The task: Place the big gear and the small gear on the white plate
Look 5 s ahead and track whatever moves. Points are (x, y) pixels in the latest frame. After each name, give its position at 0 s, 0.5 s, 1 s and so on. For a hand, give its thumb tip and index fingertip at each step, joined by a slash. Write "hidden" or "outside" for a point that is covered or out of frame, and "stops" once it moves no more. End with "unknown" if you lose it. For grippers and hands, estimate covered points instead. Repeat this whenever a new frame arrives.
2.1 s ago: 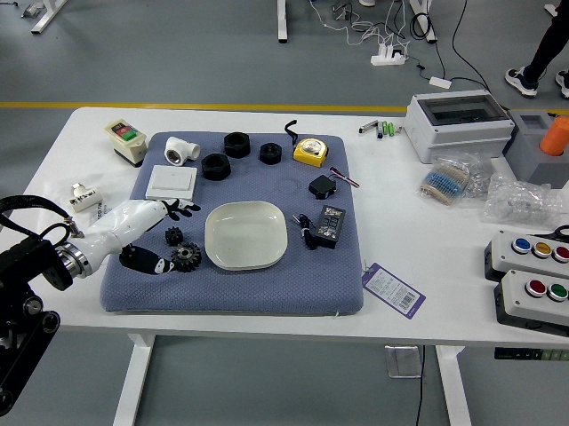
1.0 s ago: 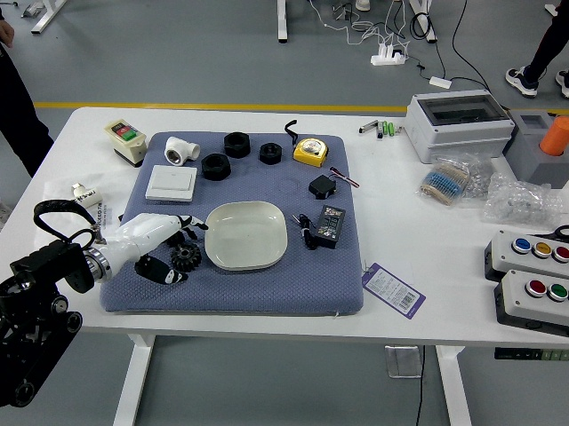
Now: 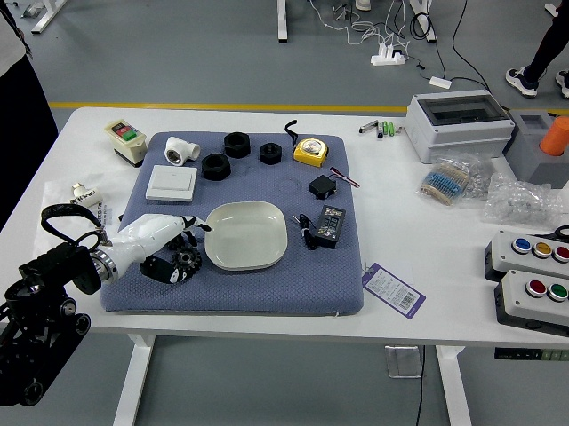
big black gear: (187, 260) (188, 260) (190, 252) (207, 238) (234, 222) (256, 229) (269, 233) stops
white and black robot hand: (187, 274)/(211, 230) (188, 273)/(212, 232) (190, 266)/(210, 234) (208, 253)/(227, 221) (236, 238)/(255, 206) (258, 243)/(276, 214) (258, 242)/(273, 201) (226, 223)/(243, 166) (195, 226)/(215, 178) (180, 242)/(203, 203) (174, 248)/(194, 213)

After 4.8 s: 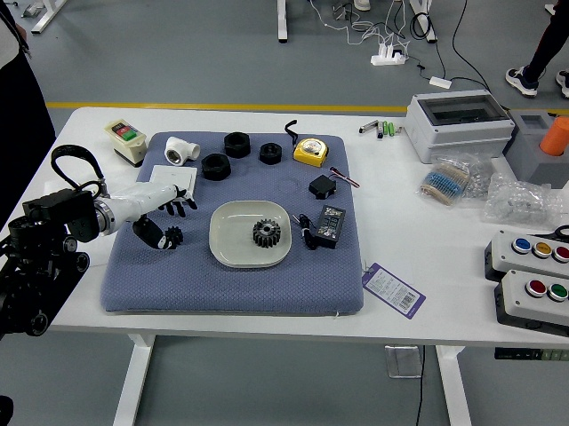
small black gear: (174, 236) (174, 236) (173, 237) (179, 228) (197, 217) (238, 218) (243, 234) stops
white and black robot hand: (175, 246)/(196, 209) (173, 251)/(191, 219) (174, 248)/(187, 225) (179, 239)/(189, 219) (198, 227)/(207, 210) (238, 227)/(248, 209) (243, 237)/(252, 210) (235, 219)/(246, 176) (206, 158)/(204, 114) (149, 141)/(145, 127) (114, 150)/(132, 147)

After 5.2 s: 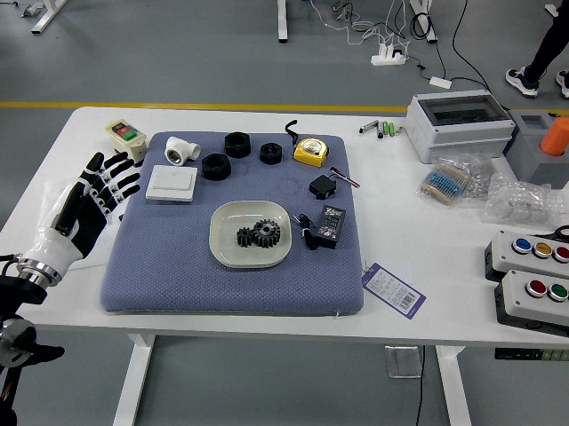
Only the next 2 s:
white and black robot hand: (100, 154)/(127, 154) (83, 164)/(111, 163) (71, 160)/(102, 161) (62, 159)/(95, 161) (60, 159)/(96, 162)

